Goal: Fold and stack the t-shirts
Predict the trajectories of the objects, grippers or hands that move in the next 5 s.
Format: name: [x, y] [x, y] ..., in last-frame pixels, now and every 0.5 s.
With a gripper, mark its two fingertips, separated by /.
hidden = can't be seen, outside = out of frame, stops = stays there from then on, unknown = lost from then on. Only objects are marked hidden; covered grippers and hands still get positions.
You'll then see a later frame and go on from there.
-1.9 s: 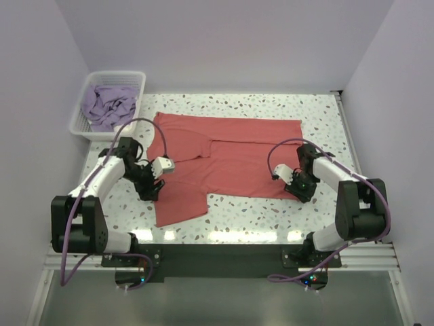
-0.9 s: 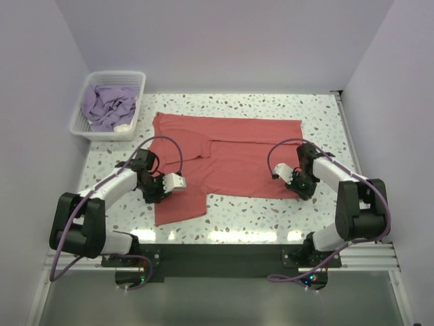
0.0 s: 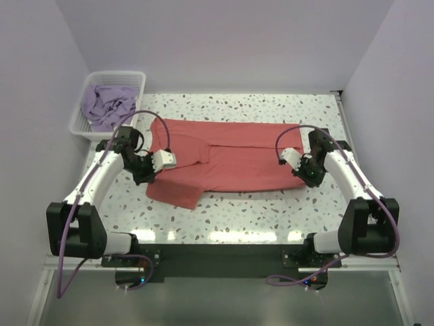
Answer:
red t-shirt: [222, 160] [224, 152] [227, 148] [227, 147] [227, 147] [227, 146] [227, 146] [227, 150] [229, 157] stops
robot's left gripper: [154, 182]/[154, 182] [159, 155]/[159, 155] [162, 143]/[162, 143] [163, 138]/[163, 138] [165, 138]/[165, 138] [150, 132]/[157, 140] [148, 156]/[156, 162] [153, 168]/[153, 168] [150, 180]/[154, 183] [152, 165]/[159, 168] [155, 168]/[163, 169]
robot's right gripper: [309, 186]/[309, 186] [306, 165]/[306, 165] [304, 154]/[304, 154] [303, 150]/[303, 150] [302, 151]/[302, 151] [300, 151]/[305, 144] [300, 170]/[306, 167] [304, 174]/[307, 172] [304, 176]/[310, 172] [245, 153]/[253, 151] [201, 171]/[207, 172]

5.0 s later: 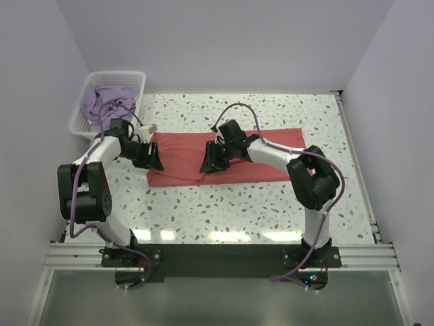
robot's left gripper: [155, 168]/[163, 169] [156, 172]/[164, 172] [157, 174]/[164, 174] [158, 175]/[166, 174] [156, 173]/[163, 172] [157, 169]/[161, 169] [155, 169]/[159, 169] [159, 170]/[161, 170] [160, 160]/[160, 160] [163, 139]/[163, 139] [165, 140]/[165, 140]
robot's right gripper: [201, 171]/[207, 172] [197, 179]/[202, 181] [199, 179]/[199, 179] [201, 177]/[201, 177] [201, 177]/[201, 177] [201, 178]/[201, 178] [201, 179]/[202, 179] [202, 179]/[202, 179] [202, 173]/[202, 173] [204, 152]/[204, 152] [205, 155]/[205, 155]

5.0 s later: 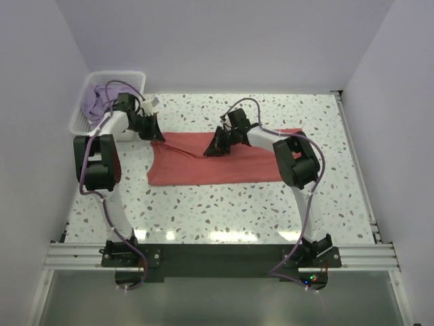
red t-shirt: [228, 158] [228, 158] [228, 158] [228, 157] [229, 156] [229, 151] [229, 151] [233, 158] [237, 161] stops
robot's left gripper: [165, 140]/[165, 140] [162, 152]/[162, 152] [157, 150]/[161, 150] [177, 150]/[179, 150] [173, 146]/[174, 146] [172, 103]/[179, 106] [176, 139]/[178, 139] [177, 153]/[177, 153] [191, 115]/[191, 115] [198, 122]/[198, 122] [196, 143]/[196, 143]
robot's right gripper: [205, 155]/[205, 155] [207, 167]/[207, 167] [206, 166]/[212, 168] [206, 150]/[208, 150] [205, 162]/[207, 162] [252, 132]/[255, 130] [276, 159]/[278, 157] [281, 175]/[282, 174] [254, 178]/[254, 178] [267, 178]/[268, 177] [261, 185]/[262, 183]

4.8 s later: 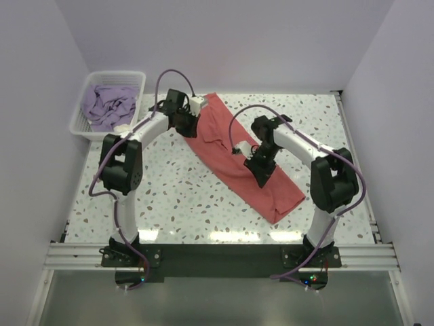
robot's right gripper: [260, 187]/[261, 186] [265, 179]/[270, 175] [259, 195]/[263, 190] [247, 204]/[247, 204] [239, 211]/[243, 204] [248, 201]/[253, 191] [246, 199]/[249, 191] [246, 206]/[249, 198] [252, 207]/[252, 207] [259, 214]/[260, 211] [265, 214]/[265, 213]

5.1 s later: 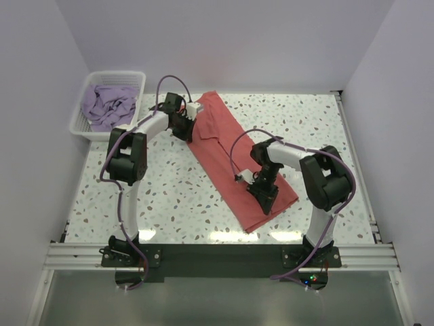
red t-shirt: [235, 164] [235, 164] [229, 155] [229, 154] [224, 163] [222, 168] [221, 162] [220, 156] stops
robot's left gripper: [191, 141]/[191, 141] [191, 141]/[191, 141] [193, 124]/[193, 124] [192, 109]/[192, 109] [187, 134]/[187, 134] [195, 146]/[195, 146] [200, 141]/[200, 141] [201, 132]/[201, 132] [181, 84]/[197, 102] [186, 169]/[188, 192] [192, 205]/[190, 219]
robot's right gripper: [266, 214]/[266, 213] [267, 208]/[270, 203] [275, 184]/[275, 184] [267, 187]/[267, 187] [256, 215]/[256, 215] [242, 178]/[242, 178] [241, 152]/[241, 152] [241, 143]/[241, 143] [239, 110]/[255, 91] [247, 194]/[246, 170] [253, 222]/[249, 210]

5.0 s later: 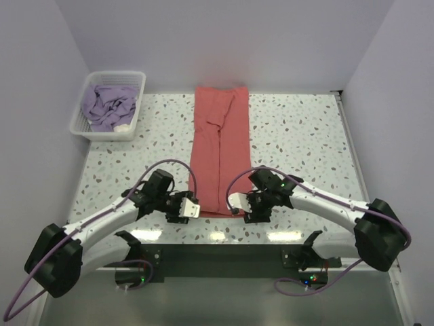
red t-shirt: [220, 154] [220, 154] [220, 156] [221, 157] [221, 148] [221, 140] [221, 136] stops
robot's left gripper: [192, 205]/[189, 219] [195, 207]/[192, 217] [195, 212]/[194, 212] [195, 209]/[195, 209] [199, 177]/[199, 177] [202, 149]/[202, 149] [202, 132]/[202, 132] [202, 131]/[202, 131] [189, 115]/[194, 125] [204, 160]/[207, 161] [197, 167]/[200, 166]
robot's right gripper: [253, 222]/[249, 209] [249, 219]/[247, 211] [248, 213]/[248, 213] [251, 213]/[251, 213] [249, 181]/[249, 181] [245, 155]/[245, 155] [244, 139]/[244, 139] [246, 141]/[246, 138] [245, 138]/[248, 131] [229, 166]/[230, 166] [240, 170]/[241, 170]

